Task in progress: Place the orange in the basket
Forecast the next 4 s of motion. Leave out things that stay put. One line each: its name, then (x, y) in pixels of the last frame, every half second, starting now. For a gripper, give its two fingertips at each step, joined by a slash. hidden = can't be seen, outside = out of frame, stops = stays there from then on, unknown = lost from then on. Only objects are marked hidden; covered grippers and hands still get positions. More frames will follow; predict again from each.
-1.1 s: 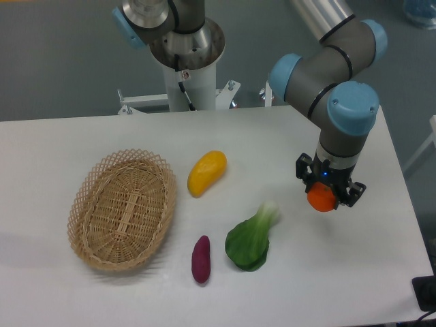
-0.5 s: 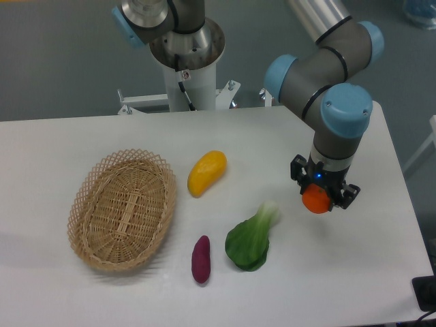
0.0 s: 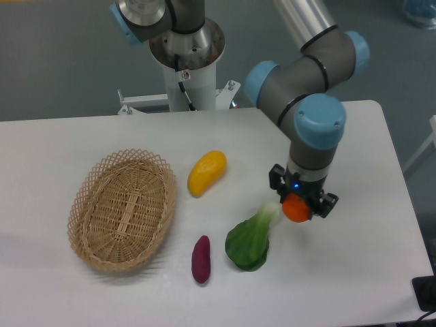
orange: (297, 207) (258, 222) (210, 231) (167, 229) (142, 223) (138, 230) stops
gripper: (301, 213)/(289, 206) (265, 229)/(252, 222) (221, 237)/(209, 229) (165, 238)/(154, 230) (138, 230)/(128, 219) (144, 240)/(120, 216) (202, 239)/(170, 220) (294, 221)/(259, 203) (335, 201)/(302, 181)

